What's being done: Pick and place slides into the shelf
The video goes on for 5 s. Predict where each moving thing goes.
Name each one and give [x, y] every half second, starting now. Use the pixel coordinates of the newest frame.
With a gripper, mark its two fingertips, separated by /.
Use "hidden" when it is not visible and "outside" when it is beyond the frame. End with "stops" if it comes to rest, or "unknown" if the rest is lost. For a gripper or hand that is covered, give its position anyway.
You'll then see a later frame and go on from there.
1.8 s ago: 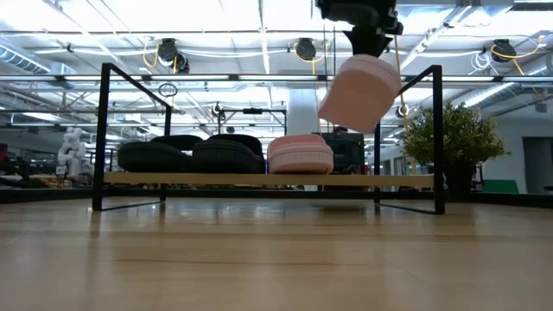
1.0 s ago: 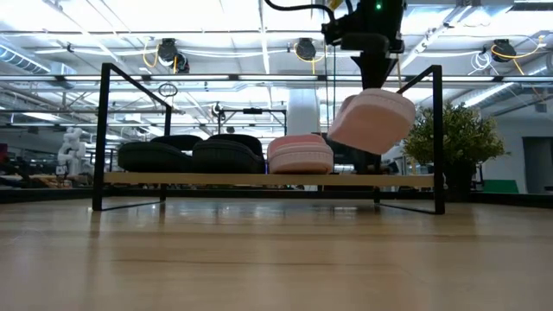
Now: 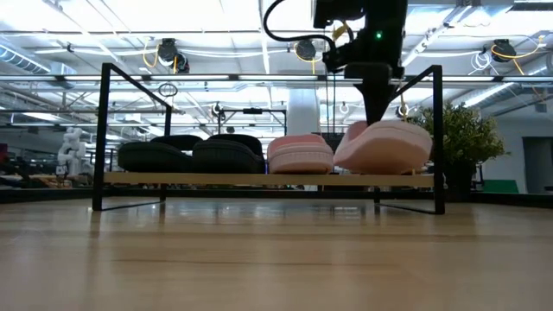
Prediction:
robot's right gripper: [379, 119]/[379, 119] [370, 122]/[370, 122] [374, 132]/[374, 132] [380, 132]/[380, 132] [371, 124]/[371, 124] [372, 123]/[372, 123] [374, 118]/[374, 118] [372, 118]/[372, 118] [376, 133]/[376, 133] [373, 118]/[373, 118] [375, 125]/[375, 125]

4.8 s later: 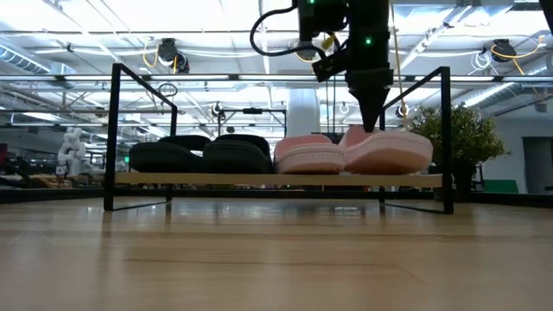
robot's right gripper: [376, 121]/[376, 121] [375, 126]/[375, 126] [373, 129]/[373, 128] [377, 129]/[376, 128] [377, 117]/[376, 117] [341, 26]/[344, 35] outside outside outside outside outside

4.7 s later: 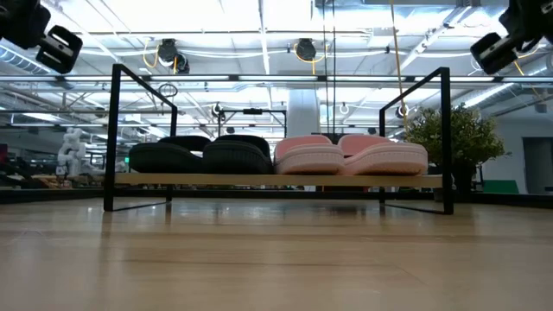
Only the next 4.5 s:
robot's left gripper: outside [20, 11]/outside [11, 19]/outside [36, 56]/[2, 38] [39, 67]/[6, 52] [41, 61]/[8, 45] stops
robot's right gripper: outside outside outside/[521, 16] outside/[522, 41] outside/[522, 51] stops

